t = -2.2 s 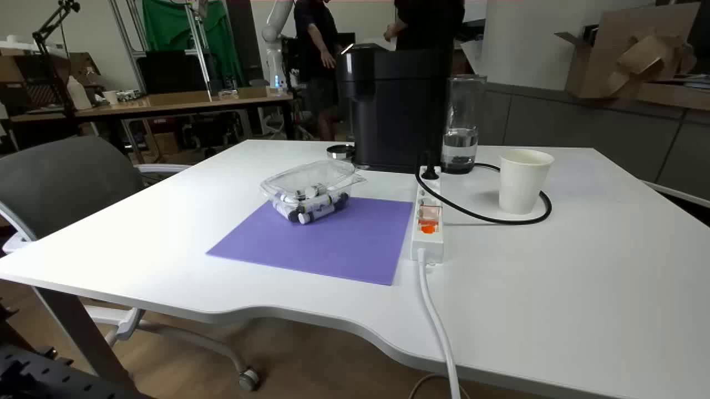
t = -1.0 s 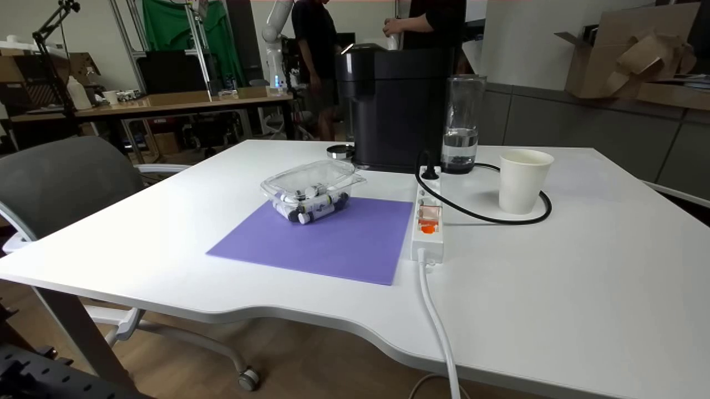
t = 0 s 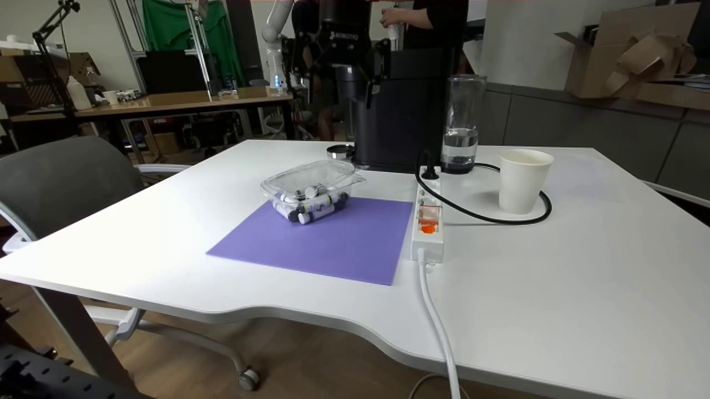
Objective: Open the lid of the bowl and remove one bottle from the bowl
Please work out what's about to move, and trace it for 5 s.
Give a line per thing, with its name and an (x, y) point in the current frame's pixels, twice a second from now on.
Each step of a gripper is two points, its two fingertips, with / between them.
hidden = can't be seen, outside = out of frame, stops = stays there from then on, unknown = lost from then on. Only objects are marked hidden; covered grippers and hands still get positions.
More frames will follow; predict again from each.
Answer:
clear plastic lid: (309, 176) (309, 176) (309, 176) (309, 176) (309, 174) (307, 167) (293, 152) (274, 141) (276, 142) (271, 160) (266, 177)
gripper: (367, 109)/(315, 105) (376, 119)/(325, 117) (376, 161)/(330, 159) (380, 175)/(338, 174) (376, 176)/(336, 172) (358, 166)/(318, 155) (333, 147)/(292, 131) (295, 133)/(254, 117) (275, 117)/(236, 109) (313, 110)/(279, 115) (342, 134)/(304, 144)

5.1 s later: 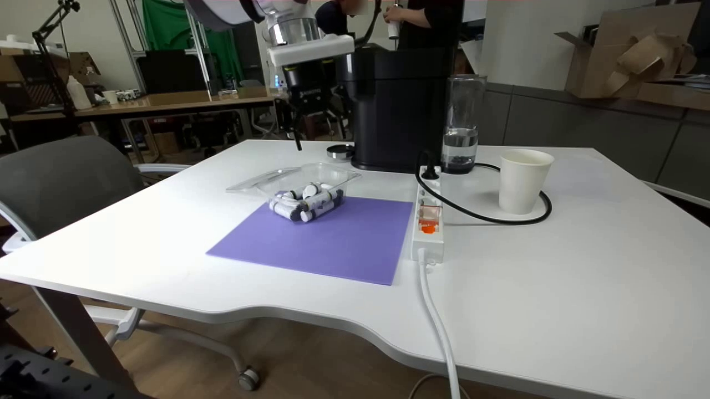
small white bottle with dark cap: (312, 191) (312, 191) (312, 191) (312, 191) (311, 191) (311, 189) (318, 184) (340, 186) (363, 188) (369, 199) (365, 218)
gripper: (342, 140)/(303, 150) (329, 165)/(283, 175) (314, 187)/(267, 191) (321, 178)/(280, 182) (326, 183)/(290, 186) (318, 193)/(303, 194) (325, 177)/(313, 178) (354, 139)/(341, 141) (376, 174)/(363, 175) (374, 218)/(360, 217) (384, 211)/(348, 208)

